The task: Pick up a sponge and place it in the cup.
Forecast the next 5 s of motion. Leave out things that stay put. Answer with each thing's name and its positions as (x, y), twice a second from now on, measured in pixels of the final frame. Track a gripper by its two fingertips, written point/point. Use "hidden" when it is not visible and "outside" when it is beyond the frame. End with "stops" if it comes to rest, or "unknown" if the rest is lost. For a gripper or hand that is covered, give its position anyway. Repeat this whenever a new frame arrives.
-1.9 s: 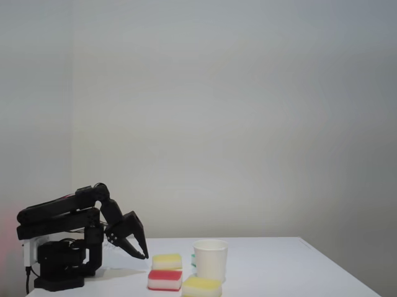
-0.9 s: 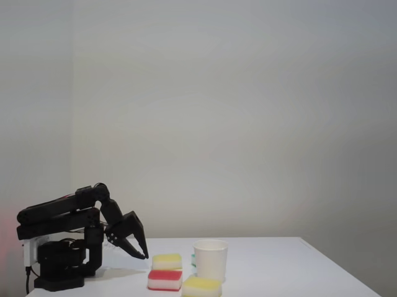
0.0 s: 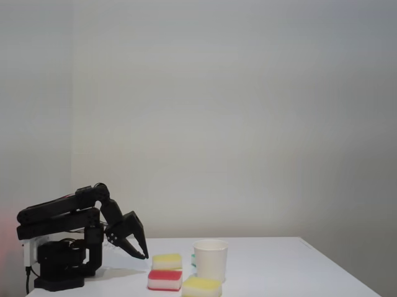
black robot gripper: (144, 259)/(148, 258) (144, 260)/(148, 259) (145, 260)/(148, 260) (144, 264)/(148, 264) (143, 262)/(146, 262) (143, 251)/(147, 251) (167, 241)/(171, 241) (186, 252)/(190, 253) (199, 264)/(206, 264) (185, 276)/(213, 273) (183, 283)/(221, 283)

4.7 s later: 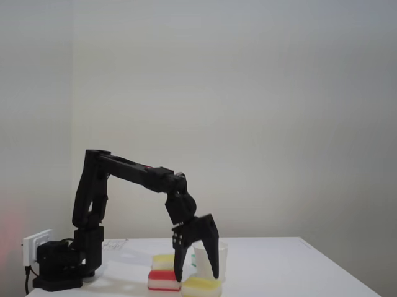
yellow and white sponge: (202, 288) (204, 289) (232, 292) (242, 293) (221, 278) (216, 243) (214, 214) (210, 214) (209, 229) (209, 251) (210, 255)
black robot gripper: (179, 281)/(216, 278) (185, 285)/(225, 286) (211, 288)/(239, 286) (224, 289)/(240, 289) (208, 267)/(221, 271) (203, 231)/(215, 236) (199, 205)/(212, 209) (196, 205)/(209, 209) (194, 218)/(207, 221) (189, 231)/(208, 228) (198, 224)/(205, 223)

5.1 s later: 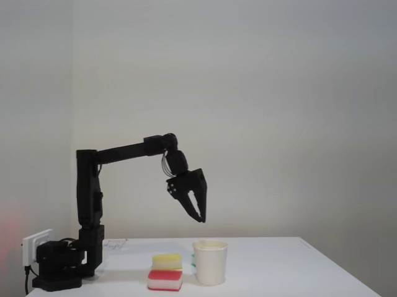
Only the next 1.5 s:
black robot gripper: (200, 222)/(204, 222) (169, 222)/(172, 222) (147, 245)/(151, 245) (142, 268)/(146, 268)

